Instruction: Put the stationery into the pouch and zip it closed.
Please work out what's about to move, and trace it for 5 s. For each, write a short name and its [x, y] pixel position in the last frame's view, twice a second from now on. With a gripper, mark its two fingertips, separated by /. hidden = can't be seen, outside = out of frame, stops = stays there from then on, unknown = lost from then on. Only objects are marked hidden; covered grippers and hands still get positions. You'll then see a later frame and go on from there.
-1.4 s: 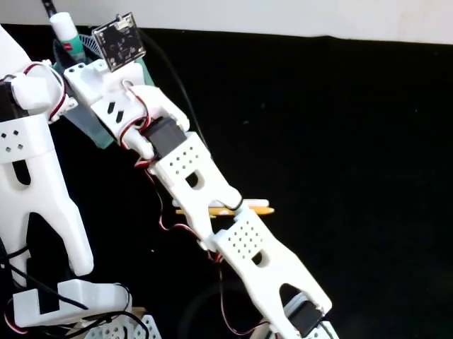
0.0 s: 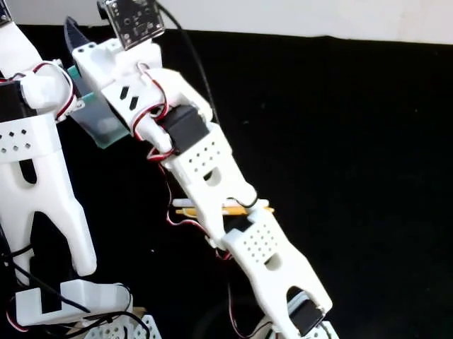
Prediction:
right gripper: [68, 17]/[101, 6] [110, 58]/[134, 47] [153, 99]/[166, 87] [178, 143]/[188, 127] [187, 166]/[192, 148] [188, 170]/[191, 153] [186, 170]/[188, 156] [186, 165]/[189, 153] [193, 149]/[200, 139] [182, 119]/[194, 110] [160, 80]/[175, 72]

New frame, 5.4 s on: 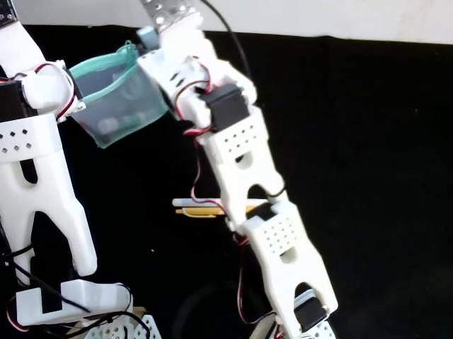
light blue eraser: [151, 43] [113, 42] [90, 59] [96, 63] hidden hidden hidden hidden hidden hidden hidden
right gripper: [142, 49]/[159, 41] [102, 46]/[123, 36] [78, 64]/[99, 52] [86, 68]/[106, 57] [96, 73]/[121, 59] [113, 75]/[138, 61] [132, 84]/[156, 68] [158, 113]/[176, 98] [180, 156]/[194, 140] [193, 184]/[201, 167] [204, 207]/[205, 189]

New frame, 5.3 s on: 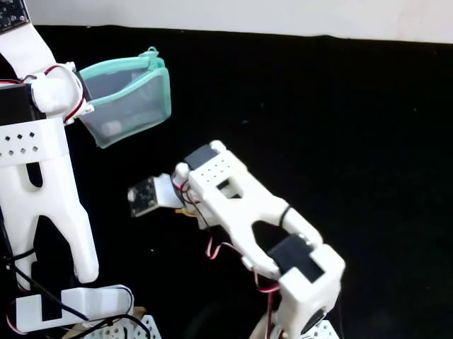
yellow pen: [224, 211] [224, 208] [224, 206] [224, 203] [218, 150] [212, 97] [206, 44] [160, 27] [128, 37] [131, 71] [142, 105]
white pastel pen: [221, 203] [224, 195] [228, 187] [231, 179] stops
right gripper: [211, 220]/[208, 202] [209, 215]/[207, 201] [208, 210]/[206, 200] [206, 206]/[205, 198] [201, 144]/[207, 138] [196, 82]/[209, 78] [191, 20]/[212, 18] [144, 4]/[164, 0] [111, 13]/[130, 11] [108, 37]/[129, 32] [122, 54]/[146, 45]

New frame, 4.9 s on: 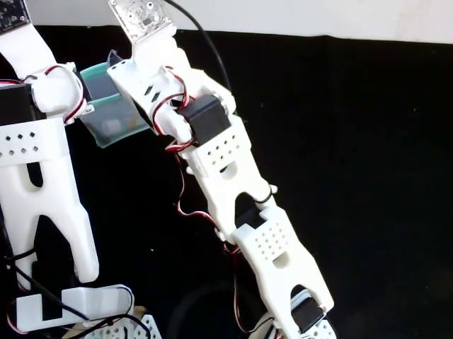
right gripper: [113, 50]/[137, 42] [159, 68]/[182, 59] [196, 90]/[217, 79] [198, 125]/[215, 113] [200, 149]/[214, 137] [203, 133]/[218, 122] [217, 145]/[230, 134] [225, 161]/[235, 147] [223, 169]/[230, 157] [220, 177]/[223, 166] [221, 178]/[223, 170]

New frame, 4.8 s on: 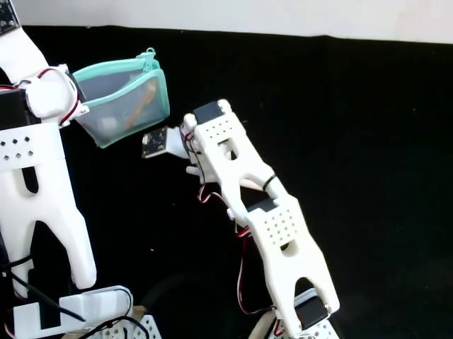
white pastel pen: [231, 179] [240, 176] [241, 157] [233, 115] [221, 71] [201, 32] hidden hidden hidden [126, 74] [130, 104]
right gripper: [218, 181]/[219, 172] [226, 173]/[229, 166] [228, 151]/[235, 145] [224, 106]/[233, 103] [215, 58]/[226, 55] [196, 6]/[209, 3] outside outside outside [118, 52]/[137, 46] [130, 50]/[151, 42]

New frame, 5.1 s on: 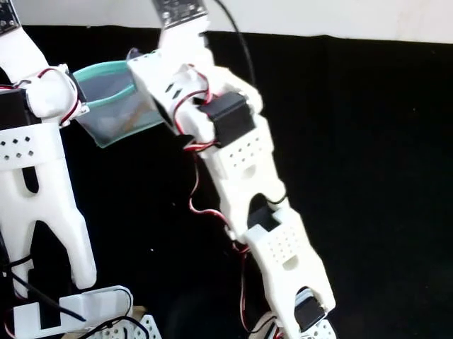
right gripper: [132, 49]/[154, 42] [182, 66]/[202, 57] [168, 105]/[185, 90] [159, 105]/[175, 90] [157, 101]/[167, 90] [154, 106]/[164, 95] [155, 108]/[165, 96] [159, 106]/[169, 94] [163, 102]/[173, 90] [168, 106]/[178, 94] [169, 111]/[177, 102]

